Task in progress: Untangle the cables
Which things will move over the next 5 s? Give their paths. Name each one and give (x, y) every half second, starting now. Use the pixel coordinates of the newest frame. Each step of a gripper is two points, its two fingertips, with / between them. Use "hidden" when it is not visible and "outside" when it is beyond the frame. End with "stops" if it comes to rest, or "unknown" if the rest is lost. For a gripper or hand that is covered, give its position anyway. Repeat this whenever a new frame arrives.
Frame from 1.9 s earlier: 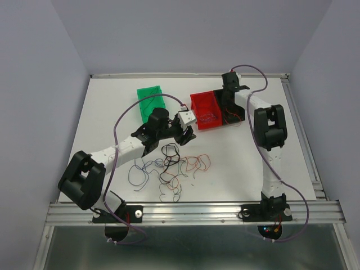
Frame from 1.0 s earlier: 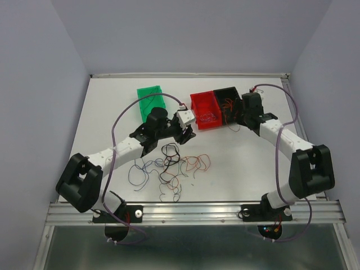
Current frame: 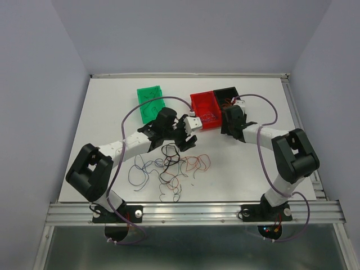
orange cable: (189, 168) (189, 168) (189, 168) (189, 168) (189, 168) (189, 168) (189, 168) (189, 168) (189, 168) (193, 149) (196, 116)
robot's left gripper: (191, 132)/(196, 145) (191, 132)/(196, 146) (192, 132)/(196, 146) (191, 133)/(196, 146) (192, 133)/(196, 146) (192, 138)/(195, 154) (190, 148)/(191, 164) (191, 155)/(189, 172) (191, 158)/(189, 172) (192, 156)/(192, 156) (195, 108)/(195, 108)
robot's right gripper: (226, 129)/(237, 129) (231, 123)/(231, 123) (227, 111)/(227, 111) (223, 104)/(223, 104) (226, 105)/(227, 105) (222, 95)/(234, 97) (220, 115)/(231, 117) (216, 116)/(227, 118) (215, 117)/(226, 118) (214, 117)/(224, 118) (208, 121)/(217, 120)

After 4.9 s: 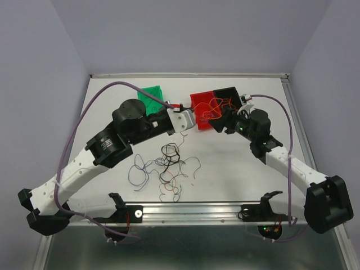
orange cable: (200, 121) (180, 95) (155, 89) (138, 102) (131, 120) (120, 137) (127, 140) stops
thick black cable: (170, 159) (170, 159) (170, 159) (170, 158) (163, 134) (154, 110) (150, 87) (152, 78) (152, 94) (153, 102) (154, 105)
thin black cable: (178, 179) (178, 179) (177, 179) (174, 179) (172, 175) (171, 171) stops
robot's left gripper: (195, 110)/(195, 110) (192, 61)/(192, 61) (126, 43)/(126, 43) (113, 65)/(113, 65) (114, 99)/(114, 99) (95, 121)/(95, 121) (114, 124)/(114, 124) stops
robot's right gripper: (208, 121)/(217, 120) (190, 137)/(197, 131) (171, 146)/(181, 140) (170, 146)/(176, 143) (173, 129)/(173, 129) (159, 95)/(159, 95) (157, 66)/(157, 66) (159, 63)/(159, 63) (158, 80)/(158, 80) (154, 94)/(154, 94) (153, 98)/(158, 96)

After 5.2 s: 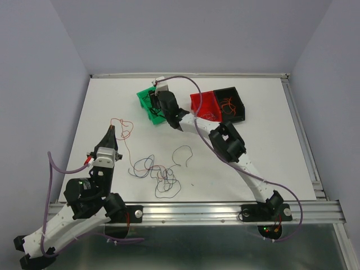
orange cable: (129, 141) (136, 141) (146, 143) (145, 143) (145, 142) (154, 145) (159, 155) (164, 164) (167, 165) (175, 162) (196, 159)
thin black cable: (172, 170) (172, 170) (172, 170) (172, 170) (171, 162) (187, 143) (191, 139) (194, 136) (200, 127) (223, 99) (254, 72)
blue cable: (153, 172) (153, 172) (153, 172) (153, 172) (156, 169) (171, 161) (182, 161) (193, 160) (194, 161) (193, 161) (191, 165)
robot's left gripper: (114, 124)/(114, 124) (125, 124)/(125, 124) (139, 126)/(139, 126) (136, 125)/(136, 125) (134, 122)/(134, 122) (141, 125)/(141, 125) (163, 136)/(171, 151) (179, 143)/(183, 161) (194, 149)/(194, 149) (192, 149)/(192, 149) (193, 151)/(194, 156)
robot's right gripper: (152, 95)/(160, 93) (159, 90)/(170, 86) (172, 149)/(182, 139) (172, 173)/(179, 162) (177, 152)/(177, 152) (200, 119)/(200, 119) (195, 109)/(195, 109) (195, 108)/(195, 108) (196, 105)/(196, 105) (254, 51)/(254, 51) (272, 33)/(272, 33)

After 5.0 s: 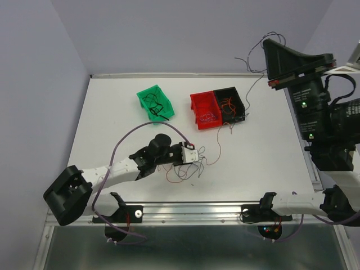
orange cable: (197, 159) (187, 161) (183, 163) (184, 163) (183, 163) (181, 164) (180, 166) stops
thin black cable: (256, 70) (219, 87) (208, 93) (212, 94) (224, 96) (271, 102) (229, 92) (188, 92) (174, 89) (169, 85) (158, 83)
robot's left gripper: (192, 148)/(193, 157) (190, 125)/(197, 142) (194, 118)/(200, 135) (197, 125)/(200, 143) (210, 138)/(210, 138) (201, 135)/(201, 135) (188, 121)/(196, 136) (145, 92)/(164, 100) (114, 93)/(134, 91) (109, 94)/(129, 90) (106, 94)/(126, 90)
robot's right gripper: (266, 36)/(266, 36) (222, 58)/(222, 58) (210, 63)/(210, 63) (214, 67)/(214, 67) (214, 73)/(214, 73) (283, 74)/(283, 74) (235, 73)/(235, 73) (188, 75)/(188, 75) (179, 72)/(179, 72) (164, 75)/(164, 75) (158, 73)/(158, 73)

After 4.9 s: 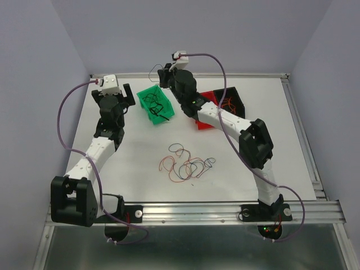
thin black cable: (159, 80) (155, 93) (153, 100) stops
robot's left gripper: (106, 94)/(126, 90) (106, 94)/(126, 90) (107, 94)/(127, 91) (109, 93)/(129, 91) (110, 93)/(130, 90) (112, 93)/(131, 91) (121, 94)/(139, 94) (128, 94)/(142, 94) (135, 94)/(145, 95) (140, 96)/(148, 97) (146, 97)/(146, 97)
robot's right gripper: (159, 70)/(159, 70) (154, 86)/(154, 86) (151, 101)/(151, 101) (156, 104)/(156, 104) (157, 102)/(160, 102) (152, 93)/(162, 92) (163, 104)/(173, 102) (172, 101)/(178, 100) (169, 99)/(174, 98) (172, 101)/(173, 101) (168, 103)/(168, 103)

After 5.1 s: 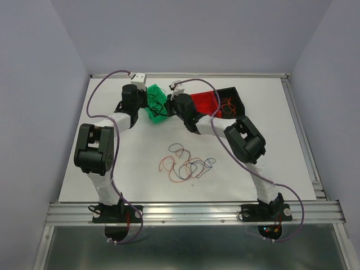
robot's left gripper: (147, 97)/(147, 97) (152, 98)/(152, 98) (152, 97)/(152, 97) (127, 89)/(144, 89) (126, 100)/(138, 97) (130, 104)/(137, 101) (121, 98)/(131, 99) (125, 100)/(134, 105) (132, 100)/(138, 104) (134, 98)/(134, 98) (136, 101)/(136, 101)
robot's right gripper: (165, 104)/(165, 104) (157, 102)/(157, 102) (160, 105)/(160, 105) (158, 102)/(163, 101) (161, 103)/(167, 102) (165, 101)/(171, 99) (169, 103)/(175, 102) stops

